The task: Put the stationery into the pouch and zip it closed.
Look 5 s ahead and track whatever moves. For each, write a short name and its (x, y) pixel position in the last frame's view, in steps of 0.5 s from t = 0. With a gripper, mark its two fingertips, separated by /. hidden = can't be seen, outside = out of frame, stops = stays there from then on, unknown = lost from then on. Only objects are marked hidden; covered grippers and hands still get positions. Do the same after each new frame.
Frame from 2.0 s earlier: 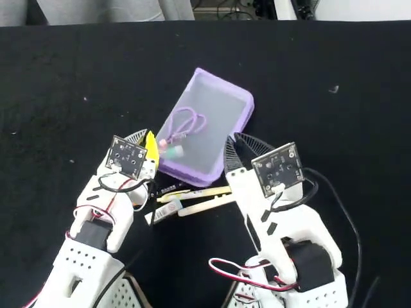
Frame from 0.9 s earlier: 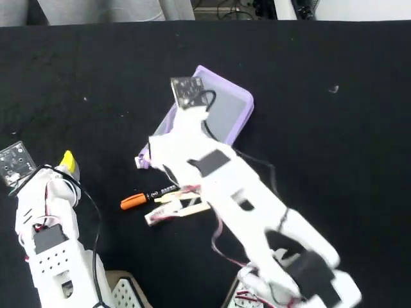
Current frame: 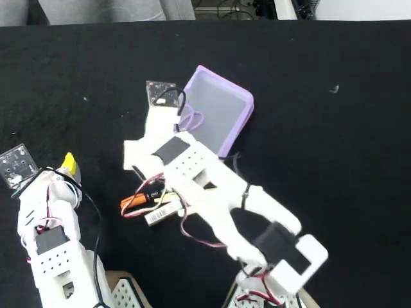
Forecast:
purple mesh pouch: (200, 126) (203, 122) (203, 121) (203, 119) (202, 117) (200, 114) (200, 112) (200, 111) (201, 111) (202, 112) (203, 116)
right gripper: (160, 144)/(182, 137) (163, 141)/(184, 135) (167, 136)/(189, 131) (164, 131)/(186, 127) (158, 126)/(178, 123) (160, 122)/(176, 119) (165, 118)/(179, 115) (164, 118)/(178, 115) (164, 118)/(178, 116) (165, 117)/(179, 116) (165, 123)/(177, 120)

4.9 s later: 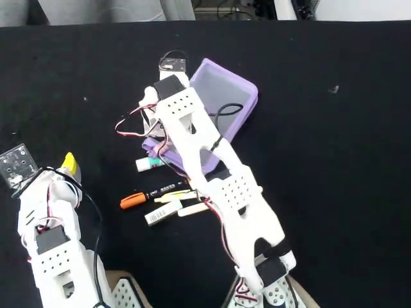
purple mesh pouch: (203, 116) (202, 116) (202, 116) (201, 116) (201, 113) (209, 103) (221, 105) (230, 116) (225, 123) (222, 125) (220, 125)
left gripper: (69, 152)/(64, 155) (69, 152)/(64, 155) (69, 152)/(64, 155) (69, 152)/(64, 155) (72, 153)/(65, 156) (86, 155)/(70, 159) (94, 157)/(71, 160) (97, 156)/(73, 160) (105, 156)/(79, 159) (153, 166)/(121, 158) (176, 168)/(142, 156)
right gripper: (168, 122)/(180, 119) (150, 128)/(164, 124) (150, 131)/(167, 127) (166, 129)/(174, 126) (171, 123)/(174, 121) (185, 97)/(189, 96) (199, 89)/(203, 88) (209, 105)/(213, 103) (206, 115)/(210, 113) (200, 120)/(204, 118) (195, 123)/(199, 121)

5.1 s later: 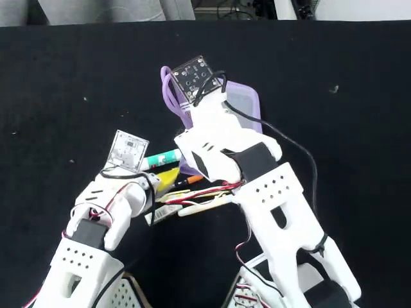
purple mesh pouch: (220, 125) (222, 127) (221, 126) (220, 125) (221, 126) (221, 126) (221, 124) (221, 117) (218, 112) (214, 110) (207, 105)
left gripper: (179, 167)/(145, 156) (189, 164)/(154, 150) (191, 168)/(156, 151) (191, 171)/(155, 150) (191, 169)/(155, 148) (190, 166)/(156, 147) (190, 162)/(161, 143) (185, 154)/(166, 137) (175, 142)/(165, 132) (163, 131)/(159, 128) (155, 128)/(152, 126)
right gripper: (194, 123)/(198, 121) (196, 121)/(200, 119) (196, 121)/(200, 119) (195, 123)/(199, 121) (196, 124)/(200, 122) (197, 124)/(201, 122) (197, 124)/(201, 123) (198, 125)/(201, 123) (210, 122)/(214, 120) (231, 115)/(235, 113) (258, 109)/(262, 107)

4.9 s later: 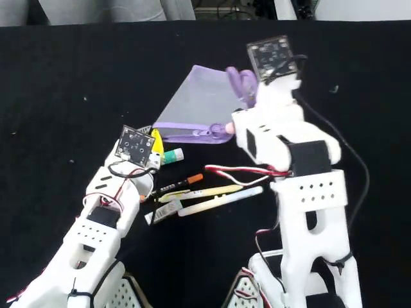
purple mesh pouch: (208, 106) (204, 103) (204, 105) (203, 107) (200, 114) (192, 116) (187, 113) (184, 110) (180, 106) (178, 104) (177, 103)
left gripper: (155, 128)/(152, 126) (155, 128)/(152, 125) (153, 128)/(150, 125) (151, 128)/(147, 125) (149, 129)/(146, 126) (140, 129)/(136, 127) (137, 129)/(133, 128) stops
right gripper: (253, 109)/(257, 108) (278, 107)/(282, 106) (276, 109)/(283, 107) (275, 111)/(285, 108) (244, 114)/(268, 108) (190, 139)/(211, 127) (177, 145)/(196, 132) (175, 145)/(194, 132) (173, 146)/(192, 132) (172, 142)/(188, 130) (175, 137)/(182, 132)

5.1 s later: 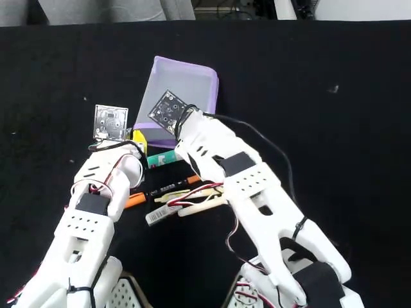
purple mesh pouch: (177, 103) (178, 103) (179, 109) (174, 110) (169, 110) (139, 110) (73, 111) (36, 116) (18, 124) (0, 132) (0, 133)
left gripper: (136, 130)/(132, 128) (163, 131)/(132, 127) (160, 130)/(130, 122) (150, 125)/(128, 119) (137, 120)/(125, 117) (105, 120)/(100, 119) (45, 127)/(40, 126) (16, 136)/(12, 135) (8, 147)/(6, 145) (0, 157)/(0, 155) (0, 158)/(0, 157)
right gripper: (175, 136)/(180, 132) (175, 136)/(180, 132) (176, 137)/(181, 133) (178, 136)/(193, 123) (180, 135)/(208, 110) (179, 143)/(211, 113) (173, 164)/(197, 139) (166, 178)/(182, 156) (159, 188)/(167, 166) (152, 198)/(152, 177) (148, 195)/(148, 181)

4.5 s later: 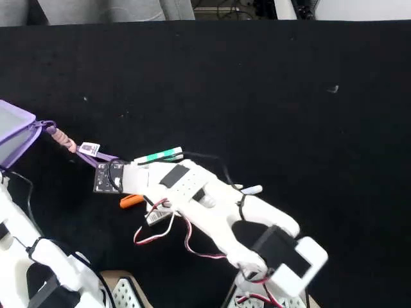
purple mesh pouch: (0, 132) (0, 133) (0, 134) (47, 119) (90, 105) (115, 96) (120, 94) (126, 93) (127, 92) (123, 92) (109, 94)
orange and black marker: (161, 191) (160, 189) (159, 188) (176, 129) (196, 83) (197, 71) (163, 78) (129, 86) (124, 93) (119, 99) (110, 99)
left gripper: (0, 157)/(0, 155) (0, 158)/(0, 157) (0, 160)/(0, 158) (26, 136)/(24, 133) (58, 117)/(54, 114) (83, 110)/(79, 107) (90, 109)/(86, 106) (96, 108)/(92, 105) (97, 108)/(93, 105) (93, 108)/(89, 105) (78, 108)/(74, 105)
right gripper: (152, 198)/(152, 177) (148, 195)/(148, 181) (144, 192)/(144, 185) (165, 129)/(169, 124) (185, 79)/(192, 74) (183, 63)/(192, 58) (149, 75)/(159, 66) (115, 86)/(126, 74) (115, 93)/(126, 77) (121, 94)/(141, 73) (154, 113)/(174, 88)

